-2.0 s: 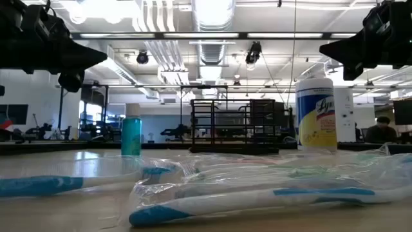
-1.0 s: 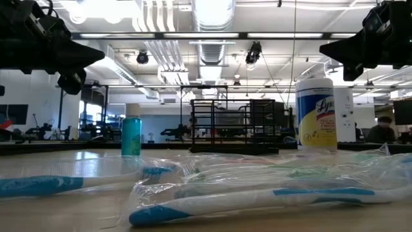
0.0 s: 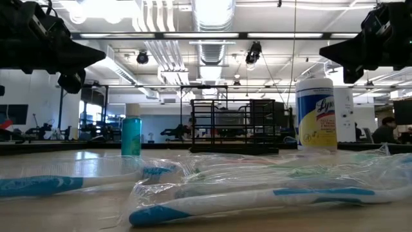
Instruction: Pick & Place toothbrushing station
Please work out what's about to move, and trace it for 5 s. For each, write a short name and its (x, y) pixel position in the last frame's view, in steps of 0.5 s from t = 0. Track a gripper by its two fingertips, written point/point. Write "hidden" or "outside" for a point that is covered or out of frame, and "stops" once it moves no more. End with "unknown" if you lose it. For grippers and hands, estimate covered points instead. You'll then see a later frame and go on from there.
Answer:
small teal mouthwash bottle: (131, 130) (131, 130) (131, 130) (131, 130) (131, 130) (131, 130) (131, 130) (131, 130) (131, 130) (140, 114) (154, 86)
robot's left gripper: (104, 64)/(104, 64) (102, 31)/(102, 30) (107, 44)/(107, 43) (118, 69)/(116, 65) (130, 69)/(131, 57) (138, 75)/(144, 67) (128, 107)/(139, 99) (128, 119)/(142, 114) (128, 118)/(139, 115) (134, 117)/(138, 116) (142, 88)/(144, 85)
robot's right gripper: (319, 52)/(319, 52) (321, 42)/(321, 42) (312, 28)/(312, 28) (309, 37)/(309, 37) (314, 50)/(314, 50) (314, 52)/(314, 52) (314, 44)/(314, 44) stops

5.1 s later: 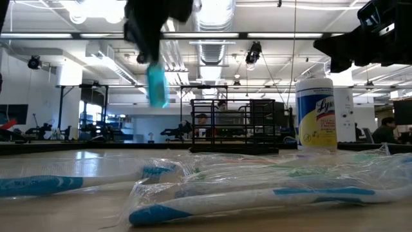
small teal mouthwash bottle: (156, 81) (197, 54) (220, 74) (228, 84) (230, 105) (229, 114) (229, 118) (229, 123) (227, 126) stops
robot's left gripper: (156, 66)/(158, 61) (205, 33)/(207, 30) (218, 57)/(219, 55) (223, 71)/(222, 71) (226, 91)/(226, 91) (225, 101)/(224, 100) (225, 107)/(224, 107) (225, 116)/(224, 116) (226, 118)/(225, 119) (227, 114)/(226, 115) (232, 103)/(231, 103)

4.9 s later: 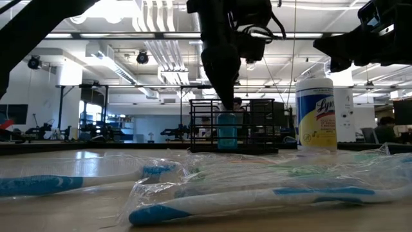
robot's left gripper: (230, 109)/(229, 109) (214, 74)/(212, 71) (174, 76)/(174, 76) (152, 48)/(152, 48) (128, 38)/(128, 37) (125, 39)/(124, 38) (124, 44)/(124, 43) (124, 45)/(124, 44) (124, 47)/(123, 47) stops
robot's right gripper: (313, 44)/(313, 44) (313, 47)/(313, 47) (313, 52)/(313, 52) (313, 52)/(313, 52) (314, 50)/(314, 50) (344, 15)/(344, 15) outside outside outside outside outside

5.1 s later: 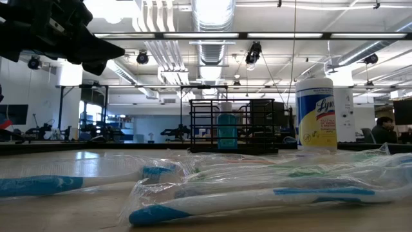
small teal mouthwash bottle: hidden hidden hidden hidden hidden (284, 25) (245, 53) (226, 64) (233, 77) (240, 87) (240, 99)
robot's left gripper: (123, 50)/(123, 50) (123, 50)/(123, 50) (123, 51)/(123, 50) (123, 51)/(123, 51) (123, 52)/(122, 51) (123, 52)/(123, 52) (121, 60)/(121, 60) stops
robot's right gripper: outside outside outside outside outside (285, 1)/(286, 9) (246, 38)/(247, 42) (225, 45)/(226, 49) (234, 61)/(235, 64) (236, 66)/(237, 68) (237, 80)/(238, 81)

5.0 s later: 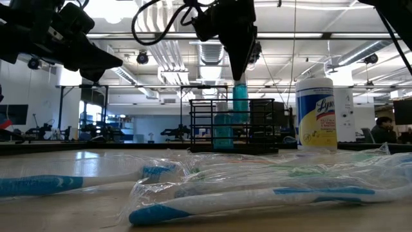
small teal mouthwash bottle: (240, 99) (235, 106) (236, 118) (234, 125) stops
robot's left gripper: (121, 61)/(121, 61) (121, 61)/(121, 61) (121, 61)/(121, 61) (121, 61)/(121, 61) (121, 61)/(121, 61) (121, 61)/(121, 61) (121, 61)/(121, 61) (122, 57)/(122, 57) (128, 54)/(128, 54) (128, 54)/(128, 54) (121, 43)/(121, 43)
robot's right gripper: (237, 80)/(238, 81) (231, 87)/(232, 88) (233, 97)/(234, 99) (234, 106)/(235, 107) (231, 105)/(233, 107) (232, 95)/(234, 98) (216, 5)/(216, 13) outside outside (334, 9)/(334, 9) (336, 27)/(336, 27)

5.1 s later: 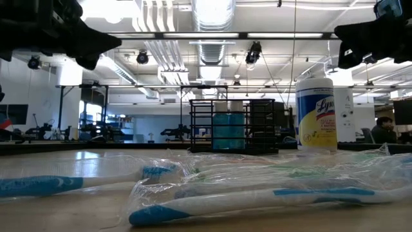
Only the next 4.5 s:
robot's left gripper: (121, 45)/(121, 45) (114, 58)/(113, 58) (103, 60)/(103, 60) (104, 62)/(104, 62) (124, 12)/(124, 12) (198, 26)/(198, 21) (246, 57)/(250, 49) (245, 124)/(249, 125) (246, 146)/(250, 151) (241, 150)/(245, 156)
robot's right gripper: (336, 29)/(336, 29) (336, 29)/(336, 29) (334, 34)/(334, 34) (334, 37)/(334, 37) (331, 35)/(331, 35) (331, 35)/(331, 35) (332, 24)/(332, 24) (331, 32)/(331, 32) (330, 38)/(330, 38) (330, 38)/(330, 38)

